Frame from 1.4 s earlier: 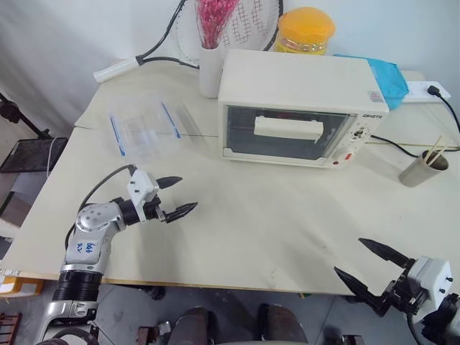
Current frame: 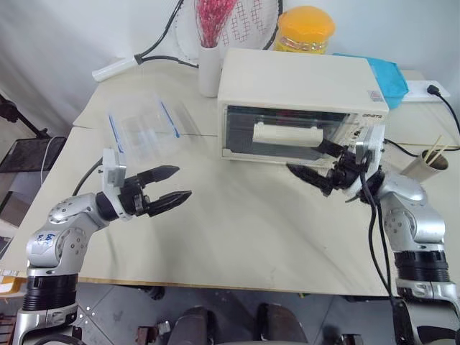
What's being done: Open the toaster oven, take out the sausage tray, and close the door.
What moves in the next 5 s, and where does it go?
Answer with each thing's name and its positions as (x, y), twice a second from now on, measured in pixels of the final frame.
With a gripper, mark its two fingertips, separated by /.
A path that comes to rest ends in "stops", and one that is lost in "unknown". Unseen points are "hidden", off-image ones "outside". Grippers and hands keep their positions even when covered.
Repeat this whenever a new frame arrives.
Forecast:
glass oven door with white handle: (285, 138) (285, 156) (289, 170) (277, 181) (273, 185) (274, 185) (271, 184) (267, 183) (269, 182) (272, 182) (275, 182)
metal baking tray: (282, 117) (285, 117) (291, 118) (282, 117) (280, 117) (281, 117) (278, 117) (274, 117) (267, 130) (258, 145) (250, 159)
red sausage: (285, 114) (288, 114) (294, 114) (285, 114) (283, 114) (285, 114) (285, 115) (285, 116) (285, 130) (282, 145) (279, 161)
left gripper: (180, 168)/(192, 192) (208, 139)/(213, 148) (238, 148)/(240, 151) (243, 172)/(244, 175) (220, 174)/(227, 188) (199, 160)/(216, 187) (215, 138)/(231, 164) (230, 117)/(246, 141) (228, 124)/(240, 142) (224, 139)/(230, 151) (219, 154)/(219, 161)
right gripper: (305, 138)/(285, 164) (304, 166)/(286, 198) (317, 190)/(298, 220) (352, 175)/(325, 206) (327, 146)/(313, 164) (282, 127)/(284, 130) (281, 130)/(282, 134) (280, 133)/(281, 137) (275, 147)/(276, 151) (269, 161)/(271, 166) (263, 175)/(266, 181)

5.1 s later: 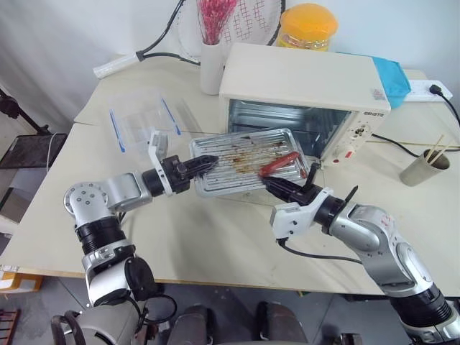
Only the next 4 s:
glass oven door with white handle: (276, 182) (276, 181) (275, 180) (275, 180) (290, 141) (294, 134) (292, 133) stops
metal baking tray: (248, 162) (218, 167) (183, 172) (147, 178) (153, 188) (202, 205) (257, 211) (271, 211) (269, 214)
red sausage: (279, 164) (248, 163) (209, 161) (171, 159) (188, 174) (236, 207) (285, 229) (298, 229) (295, 228)
left gripper: (218, 157)/(217, 162) (192, 170)/(191, 174) (160, 181)/(161, 186) (128, 193)/(130, 197) (133, 201)/(135, 206) (175, 210)/(175, 215) (229, 203)/(227, 207) (222, 199)/(224, 209) (184, 200)/(192, 222)
right gripper: (262, 178)/(264, 184) (277, 186)/(279, 191) (297, 194)/(299, 198) (318, 202)/(318, 205) (333, 149)/(333, 153) (362, 188)/(346, 217) (387, 230)/(364, 263) (387, 236)/(363, 268) (379, 230)/(357, 263)

